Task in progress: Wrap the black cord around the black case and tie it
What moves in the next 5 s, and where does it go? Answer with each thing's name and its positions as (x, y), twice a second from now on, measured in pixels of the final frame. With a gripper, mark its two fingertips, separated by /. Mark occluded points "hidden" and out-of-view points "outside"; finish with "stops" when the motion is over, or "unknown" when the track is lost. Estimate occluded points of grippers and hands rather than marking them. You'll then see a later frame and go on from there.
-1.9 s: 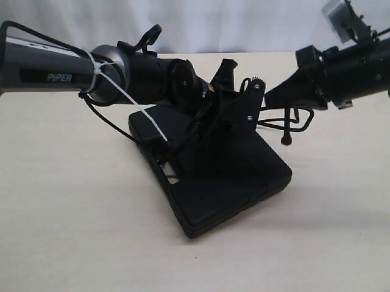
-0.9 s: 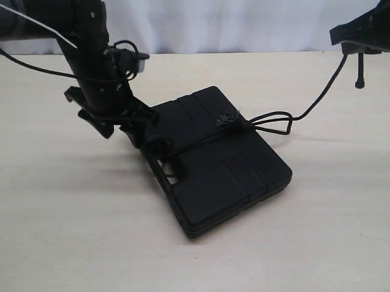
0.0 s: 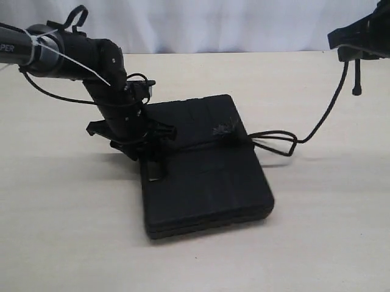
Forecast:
black plastic case: (203, 164) (155, 168) (107, 173) (104, 171) (105, 165) (106, 158) (111, 153) (115, 160) (117, 165) stops
black cord: (268, 134) (243, 133) (218, 131) (219, 134) (217, 128) (215, 122) (217, 117) (218, 126) (219, 131) stops
robot's left gripper: (139, 160)/(155, 161) (63, 152)/(73, 152) (61, 159)/(70, 158) (60, 158)/(69, 158) (60, 158)/(69, 158) (60, 156)/(69, 156) (62, 140)/(71, 139) (73, 153)/(82, 152) stops
robot's right gripper: (337, 57)/(340, 56) outside (388, 107)/outside (273, 131)/(281, 108) (218, 148)/(212, 122) (220, 125)/(220, 122) (251, 93)/(252, 90) (296, 130)/(297, 128) (264, 156)/(268, 127) (214, 141)/(216, 115) (210, 134)/(210, 130)

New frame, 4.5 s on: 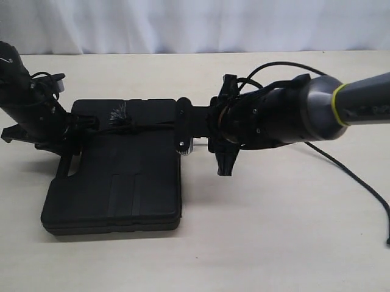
black plastic case: (117, 165) (117, 165) (117, 165) (116, 165) (116, 165) (116, 162) (135, 155) (142, 158) (146, 161) stops
black cord: (219, 131) (219, 131) (219, 131) (219, 131) (219, 131) (219, 128) (230, 123) (233, 128) stops
robot's left gripper: (71, 153)/(80, 152) (71, 153)/(80, 152) (72, 153)/(80, 152) (72, 152)/(80, 151) (72, 152)/(80, 151) (71, 150)/(80, 149) (83, 144)/(91, 142) (87, 146)/(95, 145) (83, 112)/(103, 110) (80, 71)/(80, 71) (3, 104)/(3, 104)
robot's right gripper: (214, 141)/(216, 115) (210, 134)/(210, 130) (227, 126)/(227, 124) (208, 145)/(210, 125) (209, 141)/(212, 119) (209, 121)/(210, 119) (243, 121)/(245, 118) (256, 124)/(258, 123) (274, 134)/(298, 114) (292, 86)/(298, 81) (351, 144)/(355, 144)

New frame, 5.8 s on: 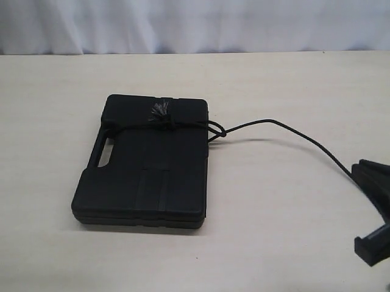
robot's right gripper: (355, 170)/(358, 168) outside outside outside stops

